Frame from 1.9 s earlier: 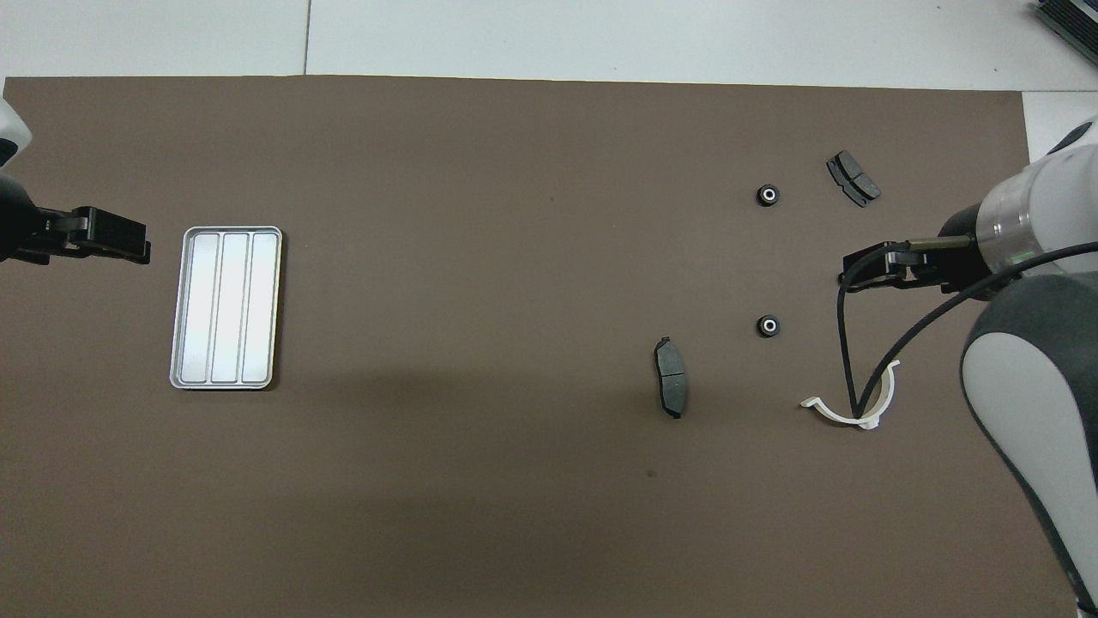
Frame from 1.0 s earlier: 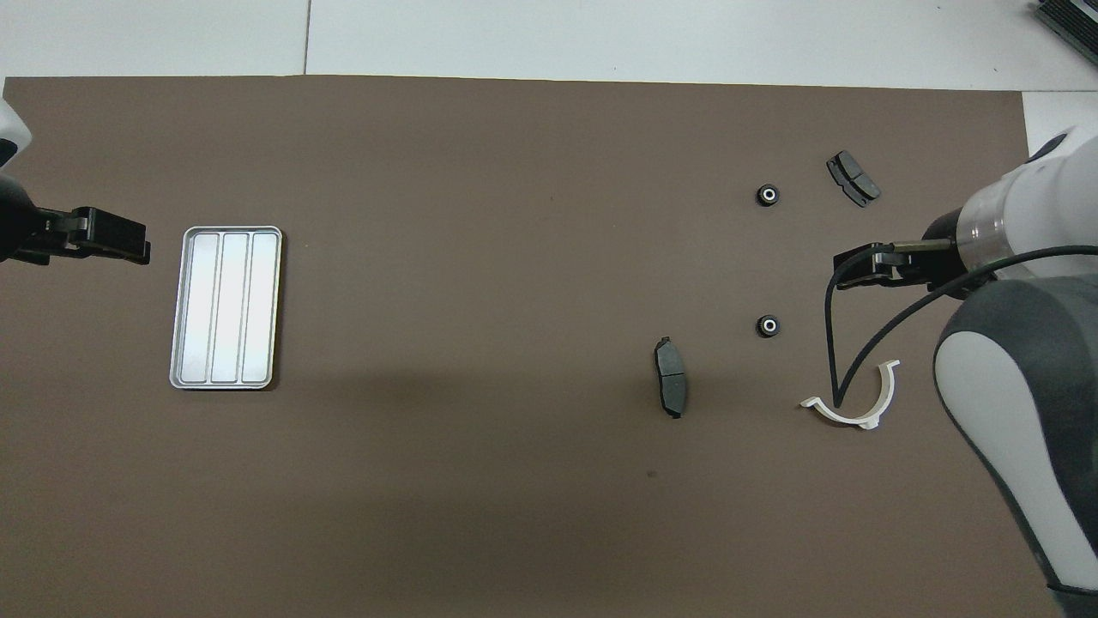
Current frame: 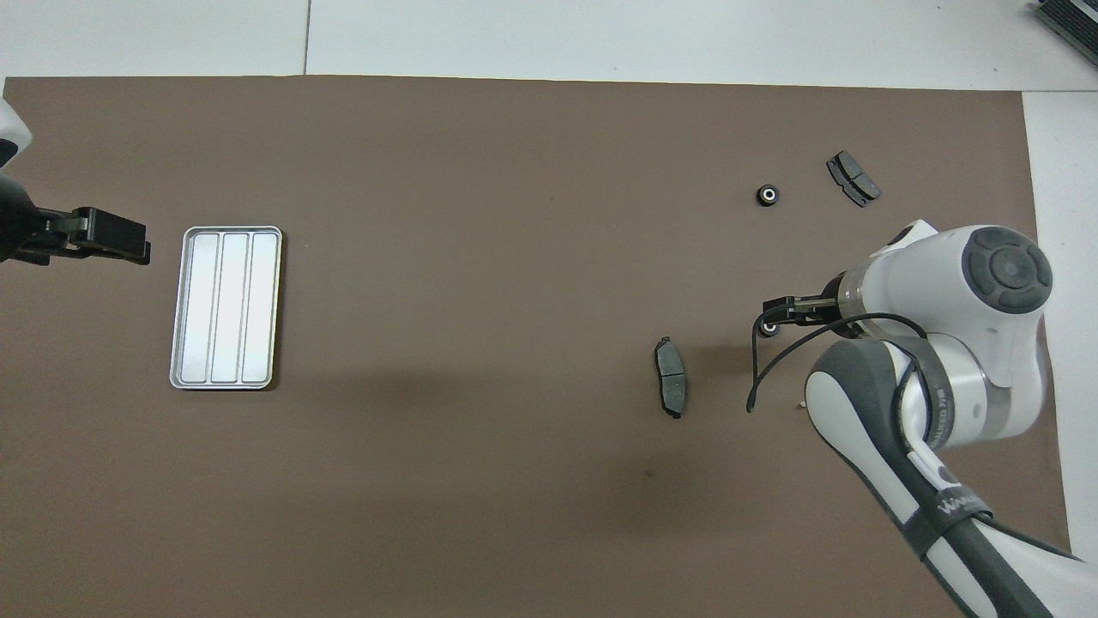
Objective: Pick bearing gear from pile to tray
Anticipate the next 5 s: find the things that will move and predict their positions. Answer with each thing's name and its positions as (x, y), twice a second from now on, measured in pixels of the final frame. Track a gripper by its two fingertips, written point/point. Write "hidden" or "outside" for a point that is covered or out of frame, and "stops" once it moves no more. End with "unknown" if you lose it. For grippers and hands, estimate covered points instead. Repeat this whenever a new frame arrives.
black bearing gear: (769, 324) (769, 324) (769, 324) (769, 324) hidden hidden hidden hidden hidden (480, 352) (480, 352)
robot's left gripper: (138, 251)/(42, 253) (138, 251)/(42, 253) (138, 251)/(42, 253) (138, 251)/(42, 253) (138, 251)/(42, 253) (138, 251)/(42, 253) (138, 251)/(42, 253) (138, 251)/(42, 253) (138, 251)/(42, 253) (139, 252)/(43, 253) (234, 250)/(140, 257)
robot's right gripper: (834, 316)/(771, 316) (808, 314)/(750, 314) (786, 321)/(742, 322) (774, 322)/(753, 323) (751, 305)/(729, 305) (635, 304)/(612, 301) (537, 323)/(514, 318) (493, 337)/(471, 333) (495, 350)/(467, 345) (547, 316)/(486, 301) (694, 283)/(627, 272)

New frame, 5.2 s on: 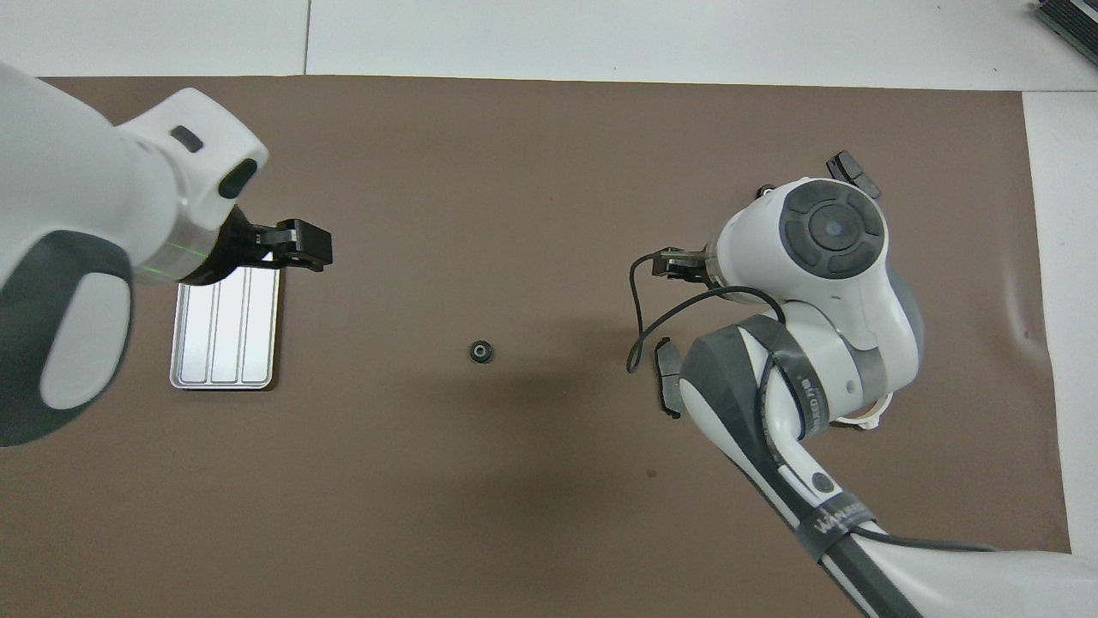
black bearing gear: (480, 352) (480, 352) hidden hidden hidden hidden hidden hidden (208, 295) (199, 331) hidden
robot's left gripper: (310, 258)/(220, 265) (460, 286)/(390, 292) (502, 323)/(441, 325) (503, 344)/(451, 345) (498, 349)/(459, 349) (490, 350)/(468, 350) (428, 285)/(405, 288) (271, 262)/(247, 265) (202, 320)/(180, 319) (226, 305)/(166, 299) (400, 276)/(343, 279)
robot's right gripper: (741, 279)/(673, 271) (858, 257)/(792, 261) (865, 262)/(806, 265) (864, 272)/(811, 272) (842, 279)/(826, 279) (820, 273)/(805, 273) (680, 299)/(665, 296) (531, 332)/(516, 328) (491, 355)/(476, 351) (507, 353)/(473, 345) (631, 273)/(567, 260)

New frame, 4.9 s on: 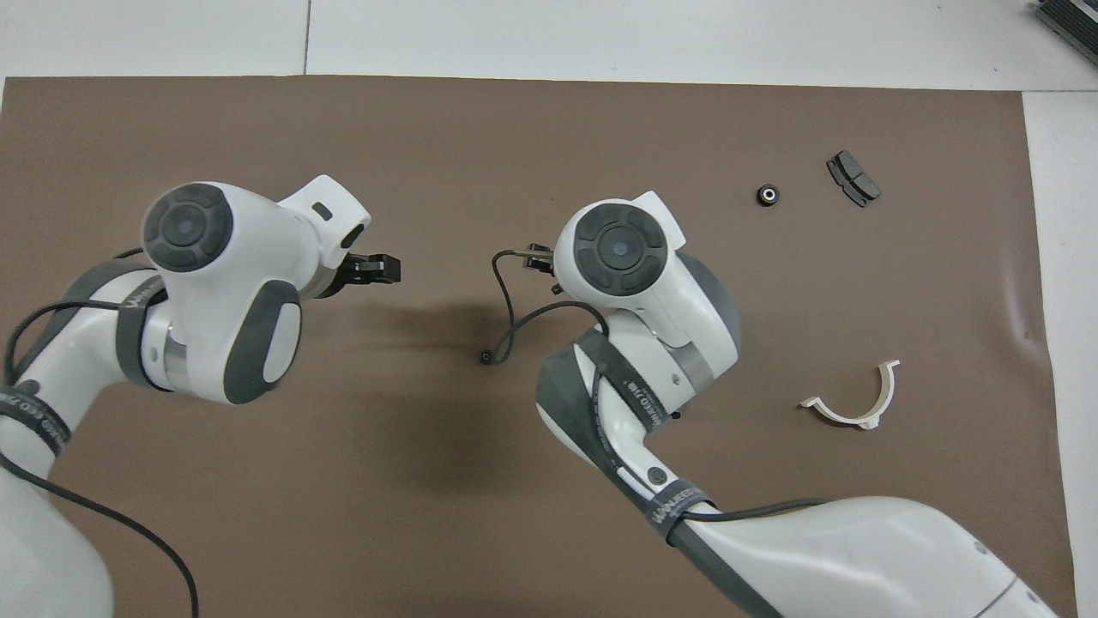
small black bearing gear: (486, 357) (486, 357) hidden hidden hidden hidden (225, 311) stops
robot's left gripper: (376, 272)/(319, 274) (501, 327)/(452, 327) (504, 363)/(469, 362) (494, 359)/(479, 359) (425, 284)/(410, 286) (284, 263)/(268, 264) (222, 307)/(205, 306) (246, 300)/(188, 293) (298, 261)/(238, 258) (320, 239)/(265, 240) (346, 220)/(291, 224)
robot's right gripper: (610, 281)/(546, 267) (754, 223)/(689, 222) (812, 197)/(752, 199) (789, 197)/(739, 198) (789, 195)/(746, 196) (790, 195)/(749, 196) (777, 196)/(757, 196) (764, 186)/(743, 186) (640, 222)/(618, 219) (524, 301)/(501, 298) (487, 349)/(466, 347)

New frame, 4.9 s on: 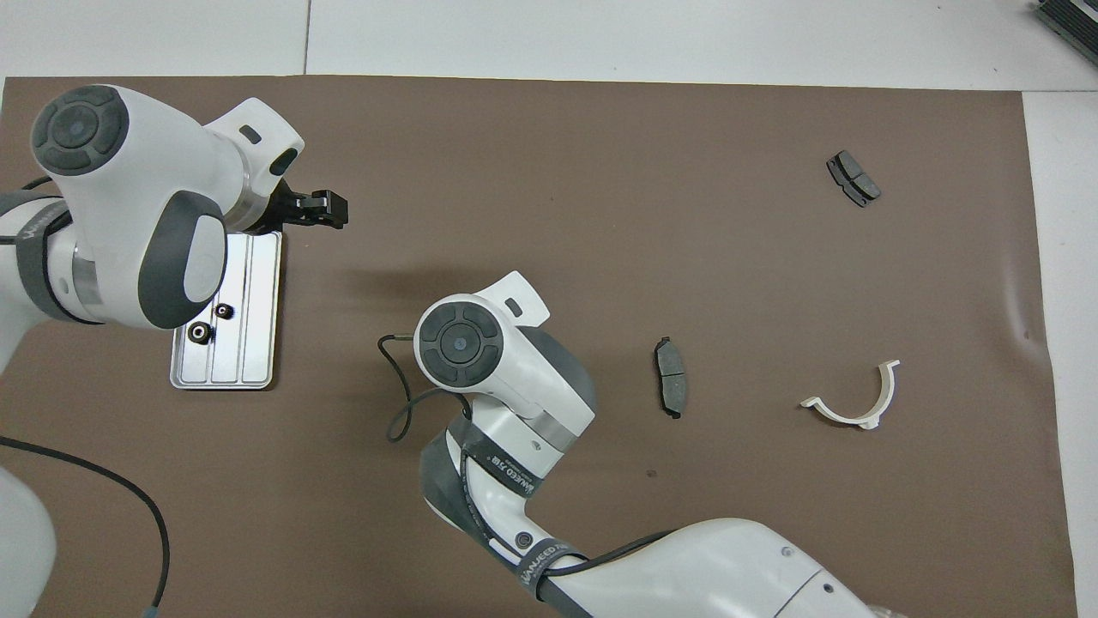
black bearing gear: hidden hidden (480, 352) (480, 352) (480, 352) hidden hidden hidden hidden hidden (254, 285)
robot's left gripper: (334, 219)/(278, 222) (391, 227)/(338, 233) (448, 242)/(398, 248) (490, 307)/(450, 309) (487, 344)/(453, 346) (494, 353)/(463, 355) (490, 358)/(464, 360) (467, 324)/(445, 327) (319, 257)/(296, 260) (255, 284)/(233, 283) (256, 270)/(198, 266)
robot's right gripper: (489, 342)/(467, 339) (496, 352)/(466, 349) (586, 308)/(521, 296) (720, 294)/(650, 280) (879, 257)/(795, 251) (971, 253)/(878, 248) (954, 270)/(863, 267) (954, 282)/(863, 279) stops

